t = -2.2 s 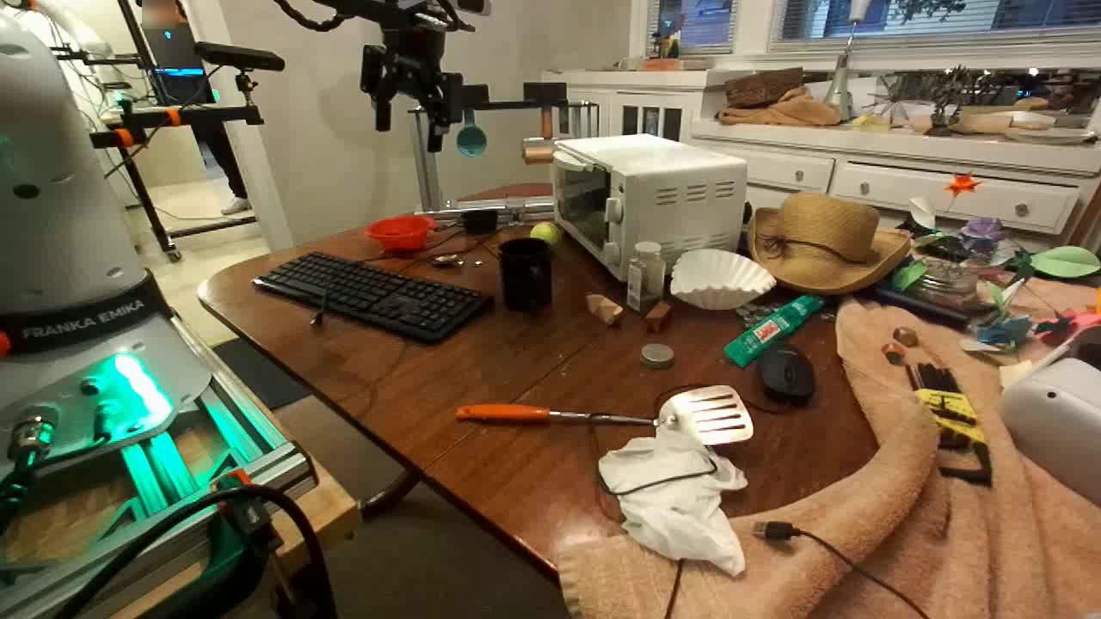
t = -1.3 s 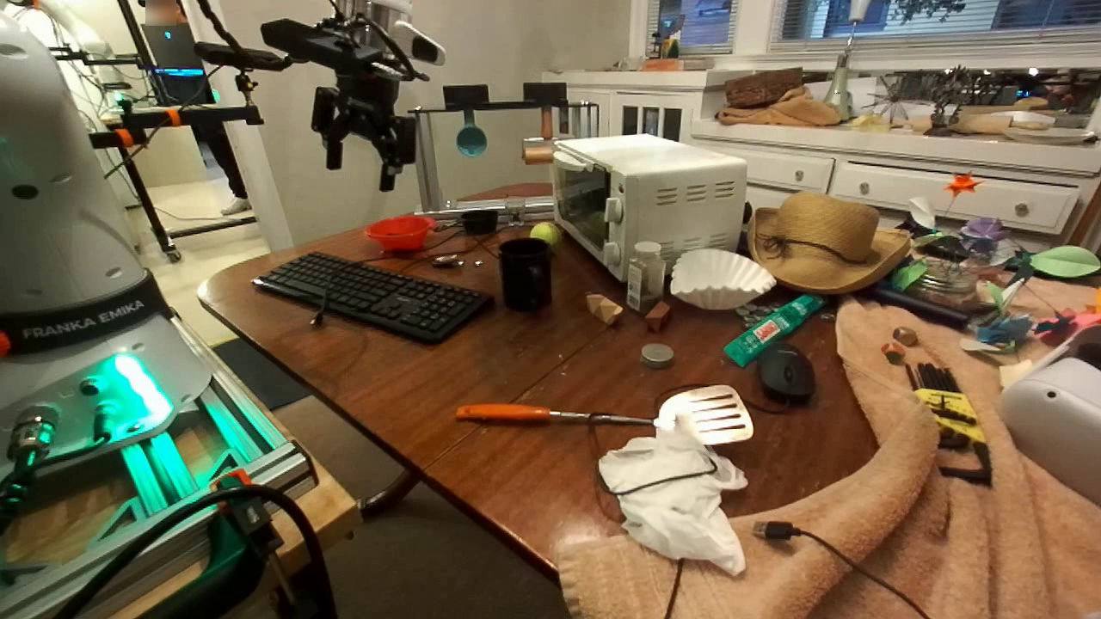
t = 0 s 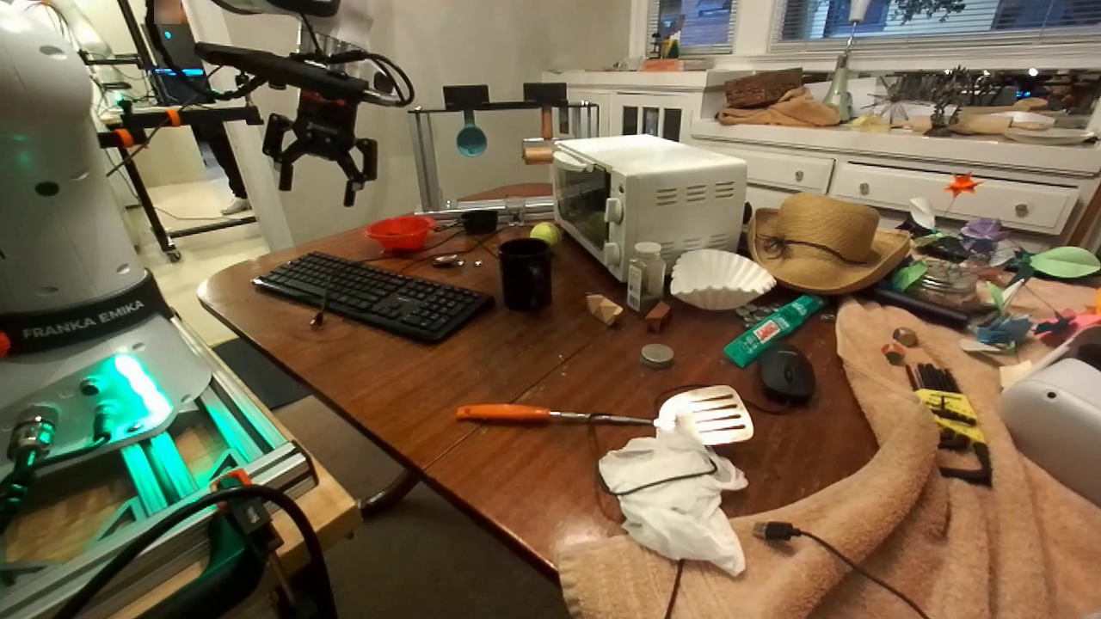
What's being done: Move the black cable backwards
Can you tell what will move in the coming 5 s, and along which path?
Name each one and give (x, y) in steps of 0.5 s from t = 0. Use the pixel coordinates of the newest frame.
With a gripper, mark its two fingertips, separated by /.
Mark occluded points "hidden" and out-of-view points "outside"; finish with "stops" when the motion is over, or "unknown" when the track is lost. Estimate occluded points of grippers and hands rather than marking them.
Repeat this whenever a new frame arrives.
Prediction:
gripper: (351, 202)/(295, 189) (348, 211)/(292, 201) (363, 229)/(312, 225) (364, 250)/(316, 247) (369, 242)/(326, 234) (389, 242)/(351, 233) (385, 257)/(358, 249) (379, 258)/(362, 254) (370, 256)/(367, 255) (366, 255)/(364, 254) (378, 255)/(376, 254)

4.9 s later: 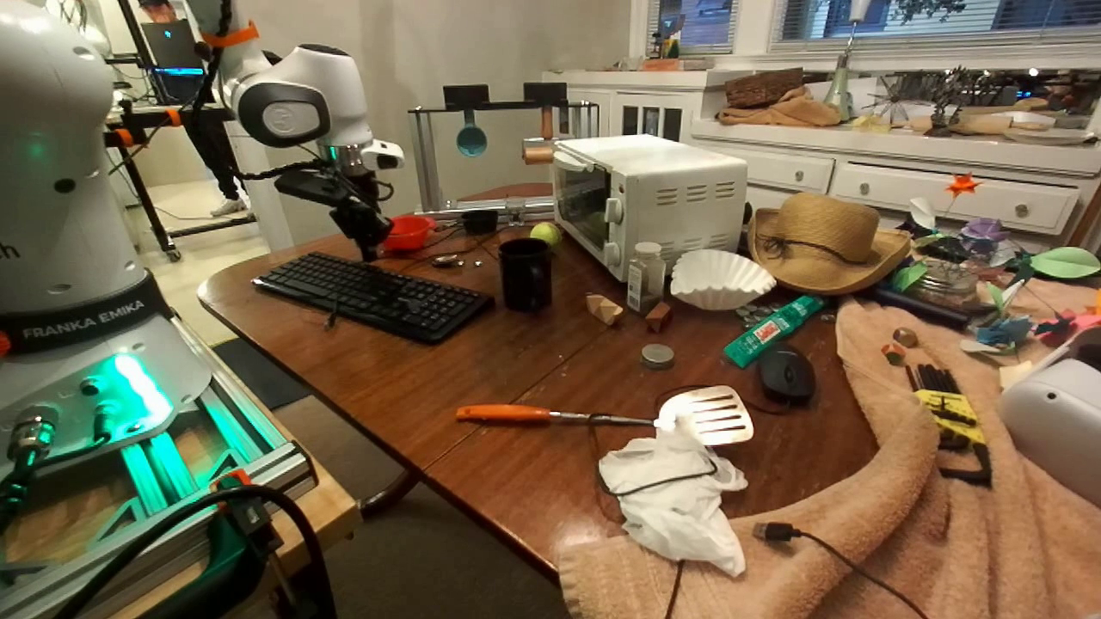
black USB cable: (391, 258) (394, 237) (397, 217) (402, 203) (413, 189) (434, 175) (456, 162) (493, 150) (529, 138) (555, 130) (559, 128)
gripper: (373, 255)/(371, 255) (385, 241)/(384, 241) (364, 201)/(362, 201) (327, 158)/(325, 158) (361, 140)/(359, 140) (413, 108)/(411, 108) (422, 105)/(421, 106) (459, 90)/(457, 90) (511, 73)/(510, 74) (542, 66)/(541, 67) (547, 68)/(547, 68)

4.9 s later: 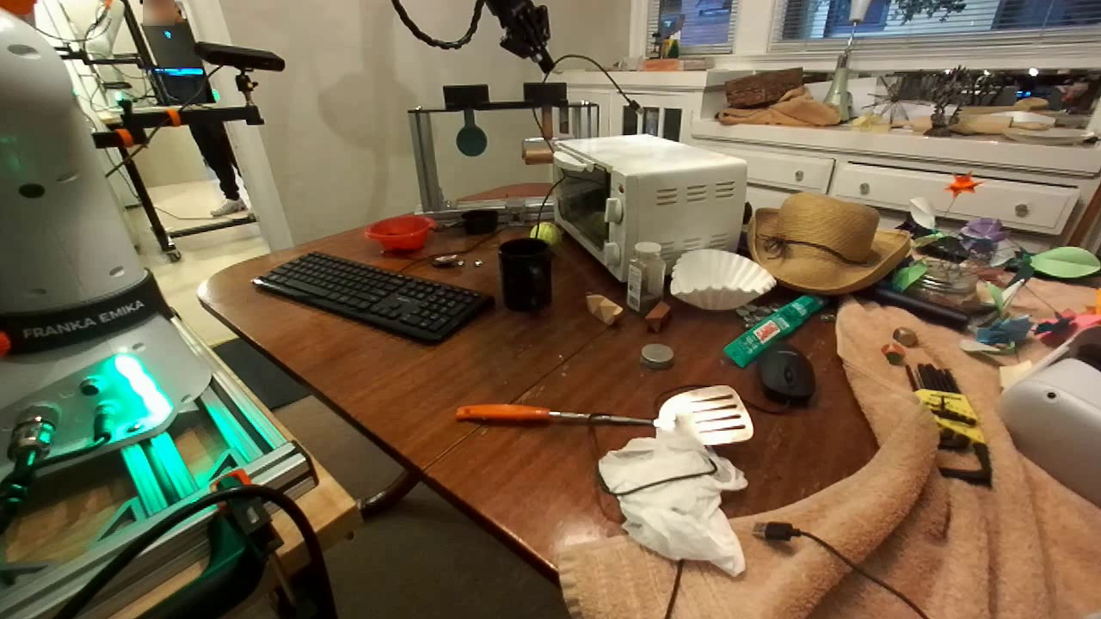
black USB cable: (559, 129) (558, 125) (562, 123) (572, 122) (579, 128) (585, 135) (561, 197) stops
gripper: (547, 68)/(547, 69) (546, 60)/(545, 61) (563, 63)/(563, 64) (584, 62)/(583, 63) (593, 71)/(593, 72) (599, 78)/(597, 80) (618, 55)/(605, 74) (621, 31)/(592, 58) (598, 56)/(558, 76) (579, 67)/(537, 83) (542, 99)/(498, 109)

